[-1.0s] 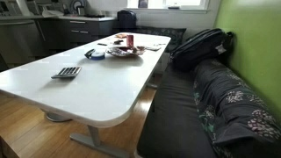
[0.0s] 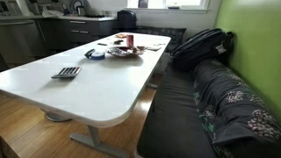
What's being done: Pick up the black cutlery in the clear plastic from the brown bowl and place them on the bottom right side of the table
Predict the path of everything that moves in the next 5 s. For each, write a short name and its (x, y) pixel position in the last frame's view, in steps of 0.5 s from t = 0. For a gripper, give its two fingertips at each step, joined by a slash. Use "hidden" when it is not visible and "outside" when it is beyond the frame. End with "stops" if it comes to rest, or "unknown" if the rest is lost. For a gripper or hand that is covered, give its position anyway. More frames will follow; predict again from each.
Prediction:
black cutlery in clear plastic wrap: (120, 51) (120, 51) (120, 51) (120, 51) (120, 51) (120, 51) (120, 51) (120, 50) (118, 44) (116, 37) (110, 37)
gripper: outside/(36, 4) (72, 12)/(68, 17) (102, 21)/(98, 24) (104, 22)/(99, 24) (108, 37)/(107, 34) (112, 48)/(112, 45) (118, 52)/(117, 48) (118, 54)/(118, 52) (118, 51)/(118, 50) (120, 36)/(120, 36) (113, 36)/(113, 36)

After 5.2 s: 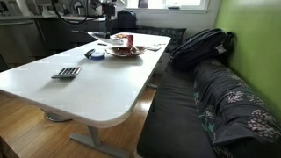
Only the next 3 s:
black cutlery in clear plastic wrap: (107, 39) (99, 43) (98, 43) (107, 40) (102, 61) (104, 77) (98, 87)
gripper: (109, 39)/(109, 39) (99, 43)/(100, 43) (99, 42)/(99, 42) (109, 39)/(109, 39) (99, 60)/(100, 61) (101, 75)/(102, 75) (95, 85)/(96, 85)

